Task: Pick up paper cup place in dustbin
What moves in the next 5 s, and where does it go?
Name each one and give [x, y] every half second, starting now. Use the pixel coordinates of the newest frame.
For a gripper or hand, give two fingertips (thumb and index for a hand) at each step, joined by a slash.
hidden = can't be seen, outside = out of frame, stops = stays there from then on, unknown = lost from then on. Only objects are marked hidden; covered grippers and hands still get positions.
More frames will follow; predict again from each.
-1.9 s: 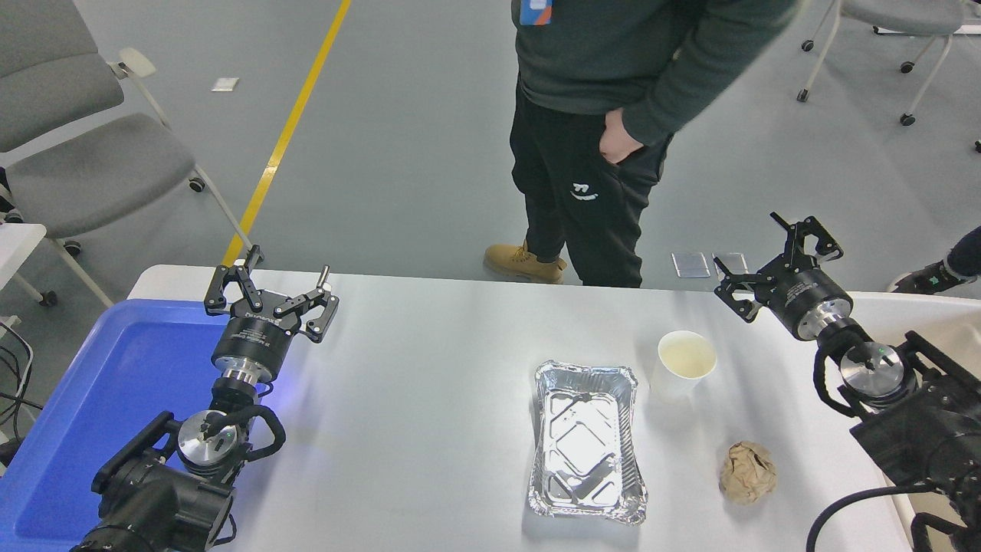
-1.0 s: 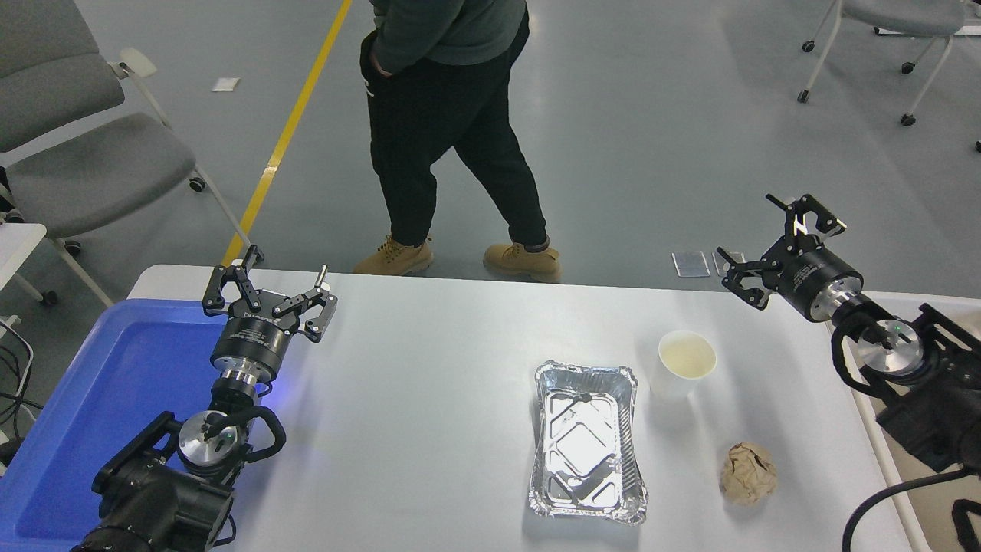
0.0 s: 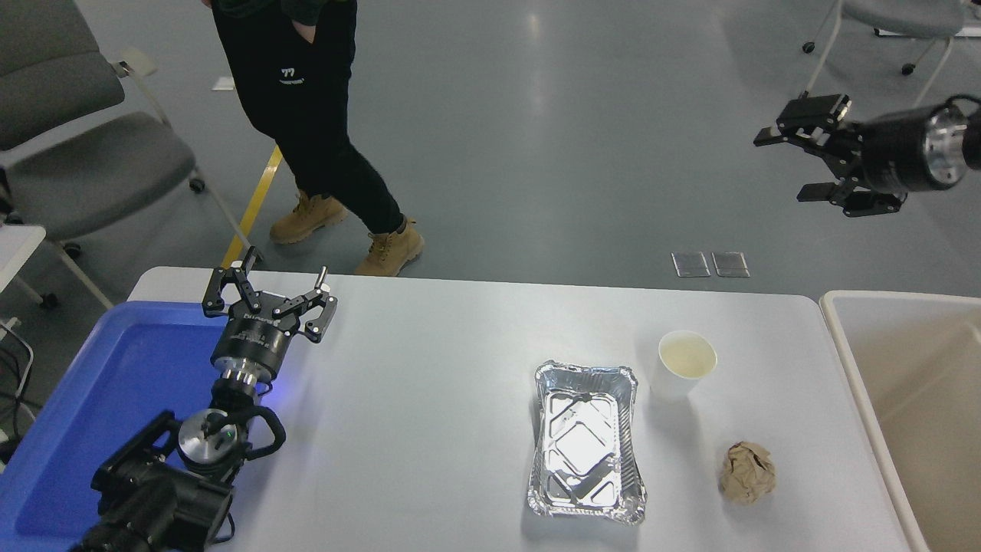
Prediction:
white paper cup: [684, 365] [684, 365] [684, 365] [684, 365] [684, 365] [684, 365] [684, 365] [684, 365] [689, 363] [701, 344] [722, 285]
right gripper: [799, 196]/[756, 141] [800, 267]/[726, 256] [793, 311]/[706, 313] [792, 310]/[707, 312] [783, 300]/[705, 303] [746, 316]/[698, 323] [719, 339]/[690, 341] [709, 355]/[685, 353] [710, 360]/[691, 353] [721, 342]/[706, 330] [746, 281]/[734, 263]
human hand on the left: outside [161, 71]/[166, 83] outside outside outside [195, 20]/[182, 46] outside outside outside outside outside
human hand on the right: [297, 31]/[308, 46] [280, 39]/[288, 53] outside outside outside outside outside outside outside outside outside

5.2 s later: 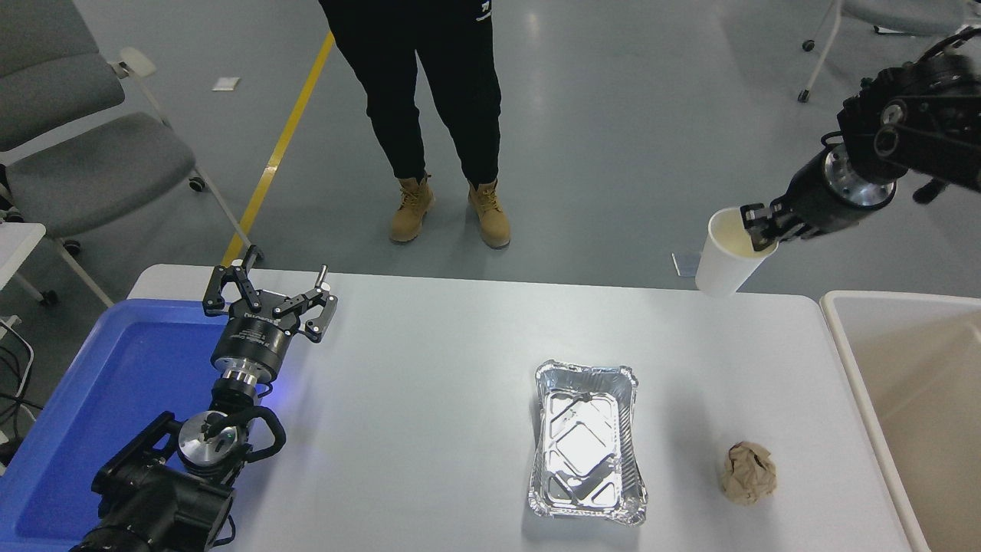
white paper cup: [733, 251] [793, 165] [927, 94] hidden hidden [956, 435] hidden hidden hidden hidden hidden
multicoloured puzzle cube: hidden hidden hidden [328, 6] [363, 5] hidden hidden hidden hidden hidden hidden
right gripper: [759, 247]/[748, 225] [824, 162]/[822, 140] [970, 110]/[964, 101] outside outside [963, 483]/[979, 458] [954, 464]/[978, 408] [927, 375]/[942, 303] [872, 223]/[849, 158] [765, 205]/[720, 169] [646, 229]/[587, 229]
human hand on the left: outside outside outside [314, 7]/[315, 21] [348, 7]/[351, 16] outside outside outside outside outside outside
human hand on the right: outside outside outside outside outside outside outside [460, 2]/[464, 11] [451, 10]/[458, 22] [416, 12]/[425, 25] [376, 11]/[386, 23]

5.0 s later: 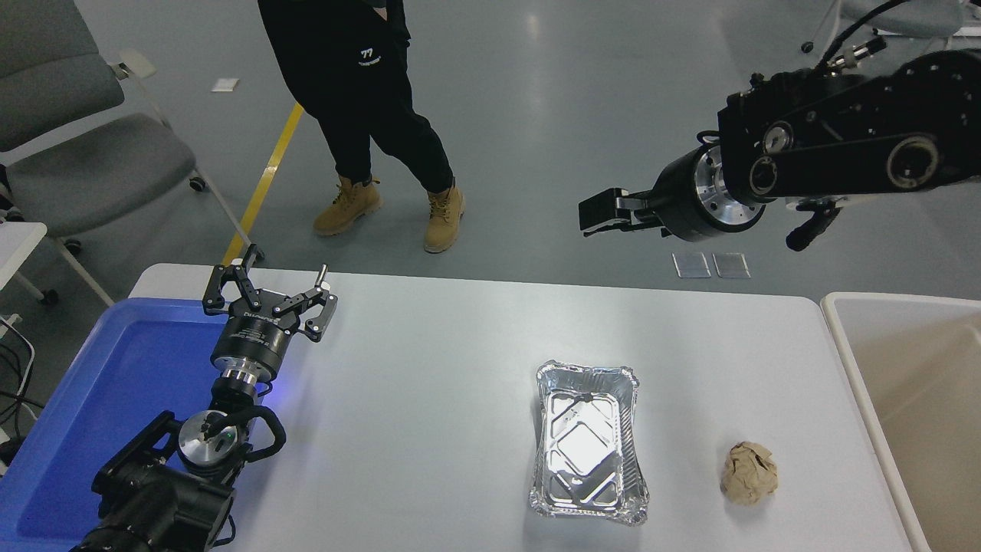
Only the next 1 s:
right gripper: [644, 230]/[584, 230] [712, 310]/[627, 317] [783, 334]/[687, 334]

